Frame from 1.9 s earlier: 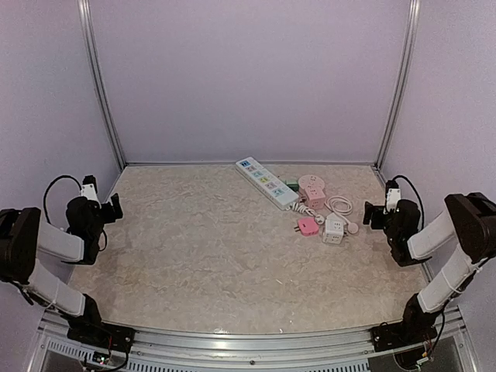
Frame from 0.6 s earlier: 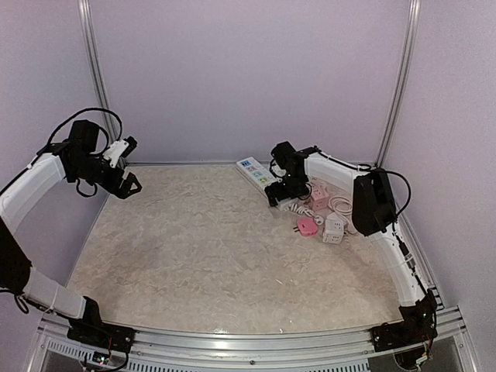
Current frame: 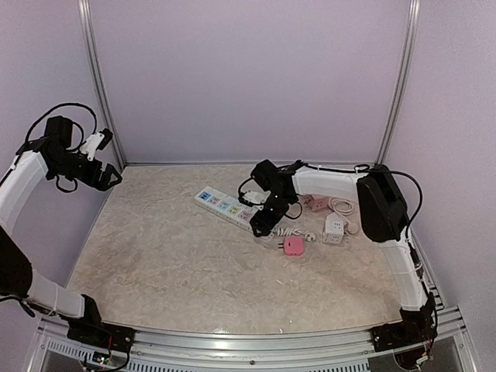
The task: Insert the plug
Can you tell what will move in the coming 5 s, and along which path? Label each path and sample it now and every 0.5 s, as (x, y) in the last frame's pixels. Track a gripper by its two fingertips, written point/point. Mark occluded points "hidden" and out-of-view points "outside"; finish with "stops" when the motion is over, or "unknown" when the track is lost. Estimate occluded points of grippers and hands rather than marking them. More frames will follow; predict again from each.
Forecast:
white power strip: (233, 212) (206, 254) (217, 247) (220, 243) stops
flat pink plug adapter: (293, 246) (274, 279) stops
pink cube socket plug: (317, 200) hidden hidden (317, 200) (317, 199) (316, 202) (316, 203) (302, 160) (195, 143) (184, 141) hidden
robot's left gripper: (101, 170)/(122, 180) (99, 171)/(120, 182) (98, 171)/(119, 182) (92, 173)/(114, 185) (88, 174)/(111, 186) (89, 175)/(112, 186) (88, 175)/(111, 186) (102, 152)/(123, 168) (161, 129)/(175, 148) (171, 136)/(181, 149) (175, 149)/(175, 149)
robot's right gripper: (257, 236)/(270, 221) (244, 272)/(249, 251) (256, 260)/(260, 232) (273, 210)/(297, 191) (305, 181)/(328, 178) (310, 199)/(324, 195) (310, 199)/(324, 195) (295, 162)/(309, 151) (197, 153)/(210, 130) (184, 161)/(195, 136) (186, 149)/(191, 138)

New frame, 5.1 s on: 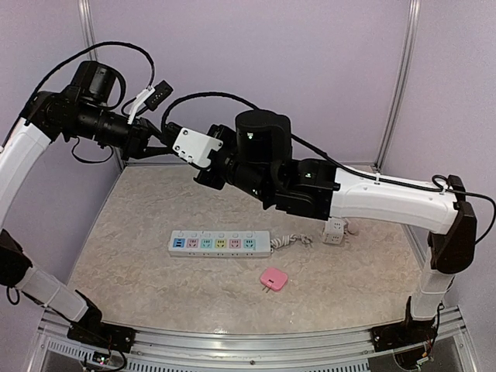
pink cube socket plug: hidden hidden (328, 169) (328, 169) (327, 169) (326, 169) hidden hidden (227, 124) (200, 149) (177, 171)
robot's left gripper: (175, 149)/(175, 149) (168, 150)/(169, 150) (161, 150)/(166, 158) (144, 155)/(160, 172) (139, 160)/(156, 178) (138, 161)/(154, 178) (140, 159)/(156, 176) (136, 157)/(153, 174) (128, 135)/(139, 162) (142, 136)/(141, 184) (148, 130)/(152, 185)
robot's right gripper: (188, 144)/(189, 142) (251, 114)/(251, 114) (275, 119)/(281, 116) (311, 133)/(339, 136) (319, 163)/(341, 171) (317, 155)/(338, 165) (332, 171)/(346, 177) (331, 173)/(344, 175) (241, 126)/(248, 111) (183, 181)/(184, 153) (172, 192)/(174, 160)

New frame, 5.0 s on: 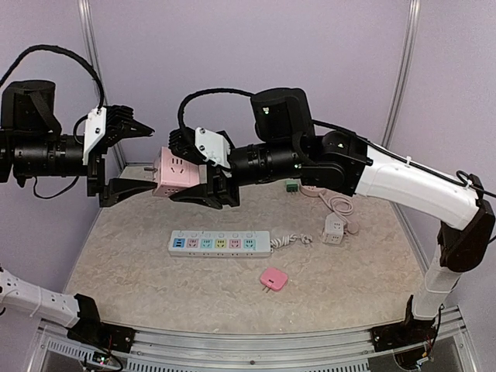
pink cube socket plug: (176, 173) (178, 172) (175, 172) (167, 173) (159, 174) (151, 177) (151, 175) (188, 190) (221, 173) (217, 123) (215, 122)
robot's left gripper: (152, 132)/(156, 185) (161, 148)/(162, 198) (168, 160)/(168, 195) (165, 159)/(165, 194) (141, 166)/(149, 200) (142, 158)/(153, 192) (141, 157)/(154, 189) (143, 157)/(154, 213) (136, 163)/(146, 210) (133, 159)/(146, 213) (155, 123)/(170, 180)
robot's right gripper: (173, 195)/(174, 164) (174, 196)/(176, 165) (173, 195)/(174, 163) (171, 200)/(175, 152) (174, 173)/(182, 129) (155, 184)/(158, 155) (153, 179)/(153, 162) (193, 197)/(191, 176) (226, 190)/(224, 162) (219, 119)/(226, 123) (218, 111)/(221, 127)

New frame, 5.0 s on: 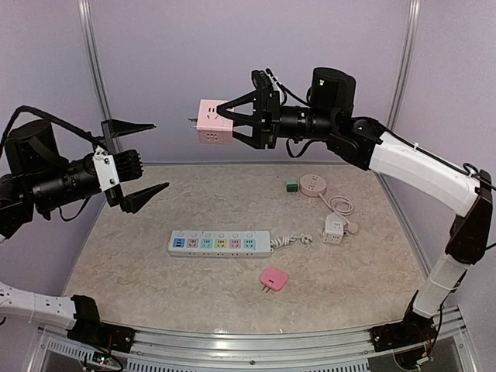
pink cube socket plug: (215, 122) (208, 132) (202, 142) (195, 143) (191, 144) (196, 150) (198, 153) (239, 189) (260, 225) (266, 230) (262, 232)
robot's left gripper: (153, 127)/(167, 184) (189, 120)/(200, 170) (194, 128)/(201, 163) (182, 131)/(189, 160) (187, 135)/(190, 160) (193, 140)/(196, 164) (191, 137)/(195, 166) (139, 164)/(148, 198) (170, 212)/(167, 236) (178, 202)/(177, 219) (180, 236)/(177, 251)
robot's right gripper: (218, 111)/(221, 127) (203, 131)/(205, 145) (204, 134)/(204, 145) (265, 148)/(266, 120) (212, 162)/(219, 127) (200, 153)/(207, 124) (200, 153)/(204, 136) (235, 195)/(255, 191) (257, 224)/(276, 221) (257, 226)/(276, 222) (254, 230)/(273, 227)

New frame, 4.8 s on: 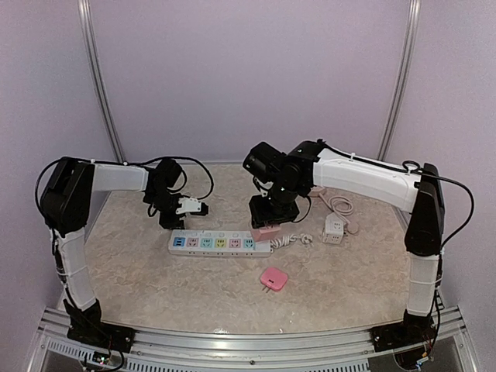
white power strip: (220, 243) (222, 252) (222, 258) stops
pink cube socket plug: (265, 229) (259, 236) (252, 240) (250, 237) (250, 237) (256, 243) (257, 245) (256, 245) (254, 243) (243, 233) (209, 204)
robot's left gripper: (183, 218)/(183, 232) (178, 230)/(176, 250) (149, 212)/(161, 230) (141, 220)/(157, 237) (142, 222)/(158, 239) (142, 222)/(158, 239) (142, 222)/(158, 240) (141, 222)/(157, 240) (141, 223)/(157, 241) (146, 215)/(159, 235) (186, 180)/(187, 217)
robot's right gripper: (256, 224)/(275, 221) (247, 232)/(266, 229) (243, 237)/(261, 233) (240, 236)/(259, 231) (239, 234)/(257, 229) (248, 240)/(267, 235) (247, 242)/(265, 236) (247, 242)/(265, 236) (245, 239)/(263, 233) (240, 241)/(259, 237) (203, 197)/(219, 204)

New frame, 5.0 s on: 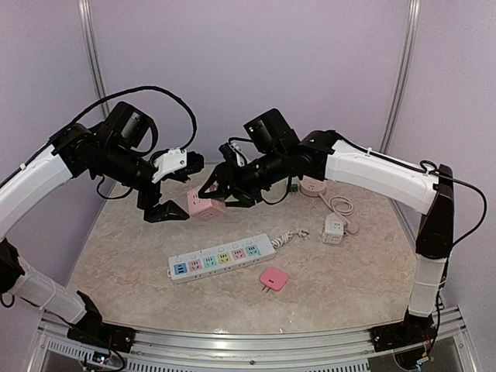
pink cube socket plug: (206, 202) (197, 199) (201, 185) (205, 172) (204, 171) hidden hidden (248, 243) hidden hidden hidden
robot's left gripper: (187, 180)/(187, 218) (194, 192)/(193, 215) (195, 183)/(199, 204) (198, 168)/(206, 187) (195, 163)/(207, 189) (117, 192)/(136, 213) (113, 208)/(133, 226) stops
robot's right gripper: (201, 196)/(217, 203) (192, 193)/(207, 202) (200, 178)/(222, 189) (199, 159)/(219, 173) (199, 163)/(214, 172) (245, 212)/(266, 209) (247, 232)/(265, 226) (237, 239)/(255, 233) (241, 240)/(260, 234) stops

